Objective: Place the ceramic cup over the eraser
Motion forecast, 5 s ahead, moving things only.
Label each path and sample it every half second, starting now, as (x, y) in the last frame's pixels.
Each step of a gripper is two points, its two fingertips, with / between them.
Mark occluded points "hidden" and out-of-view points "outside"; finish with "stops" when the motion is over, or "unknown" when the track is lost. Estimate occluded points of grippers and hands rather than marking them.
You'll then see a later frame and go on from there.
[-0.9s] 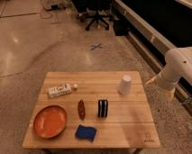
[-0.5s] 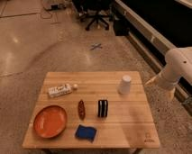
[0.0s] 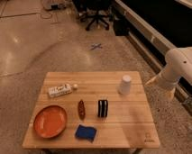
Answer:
robot's right gripper: (166, 100)/(144, 86) (166, 100)/(144, 86) (166, 100)/(144, 86) (164, 99)/(142, 86) (150, 94)/(130, 84) (141, 86)/(121, 78) (137, 85)/(119, 77) (132, 84)/(115, 77) (132, 82)/(115, 76) (129, 82)/(119, 79) (126, 81)/(125, 81)

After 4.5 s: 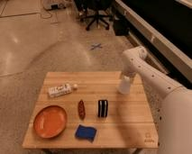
white cup: (125, 85) (125, 84) (124, 84) (122, 85) (118, 90) (113, 95) (109, 96) (106, 98) (105, 101) (104, 105) (103, 108)
robot's right gripper: (129, 82)/(119, 79) (126, 81)/(125, 81) (125, 78)/(123, 78) (125, 79)/(124, 79) (120, 84)/(119, 84) (113, 89)/(112, 89) (109, 90)/(107, 90) (106, 92)/(104, 92) (104, 95)/(103, 95) (106, 99)/(99, 100) (111, 100)/(91, 103)

